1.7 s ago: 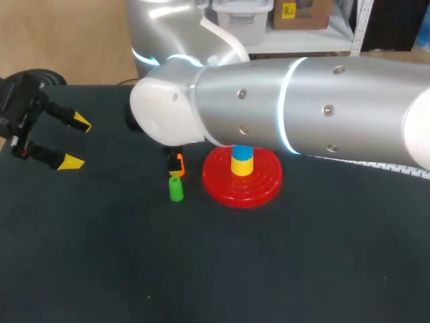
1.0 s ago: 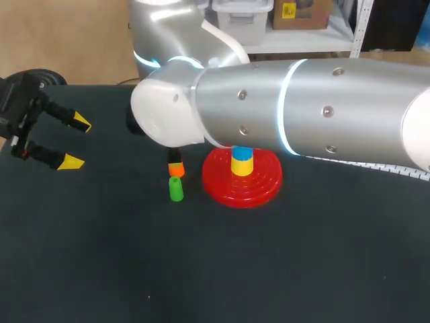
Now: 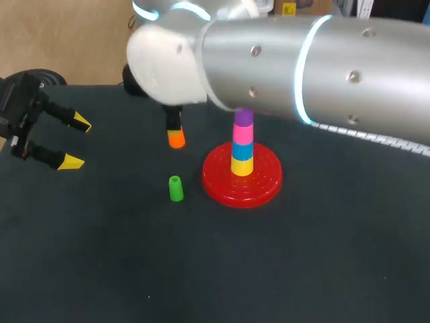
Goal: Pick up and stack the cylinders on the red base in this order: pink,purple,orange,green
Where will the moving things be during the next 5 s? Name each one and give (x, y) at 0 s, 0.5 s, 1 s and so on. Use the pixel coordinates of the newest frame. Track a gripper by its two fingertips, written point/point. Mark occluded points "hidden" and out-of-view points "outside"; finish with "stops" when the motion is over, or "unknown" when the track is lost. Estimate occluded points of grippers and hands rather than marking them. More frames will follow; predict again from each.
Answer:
orange cylinder: (176, 135) (189, 84) (223, 72) (244, 79) (247, 86) (244, 90) (241, 93) (241, 93) (242, 92) (242, 92) hidden
robot's right gripper: (175, 133)/(175, 124) (185, 78)/(187, 67) (222, 66)/(228, 56) (248, 79)/(253, 69) (246, 85)/(251, 75) (244, 87)/(249, 78) (238, 92)/(243, 83) (238, 91)/(243, 83) (223, 101)/(242, 71) (186, 127)/(194, 88) (171, 171)/(177, 138)

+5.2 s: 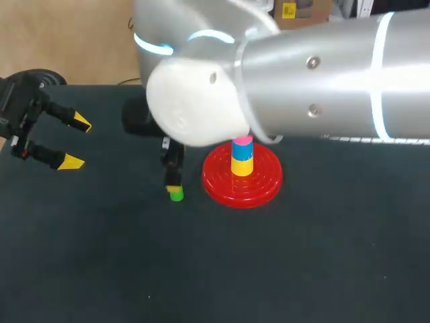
green cylinder: (176, 188) (176, 188) (176, 188) (176, 188) (176, 188) (176, 190) (176, 189) (177, 163) (191, 111) (216, 74) (234, 67)
robot's right gripper: (175, 188)/(180, 155) (172, 204)/(175, 172) (173, 204)/(174, 173) (175, 205)/(176, 174) (175, 206)/(178, 175) (176, 198)/(177, 183) (176, 195)/(176, 186) (176, 167)/(177, 157) (184, 101)/(186, 90) (217, 70)/(221, 61) (233, 63)/(238, 55)

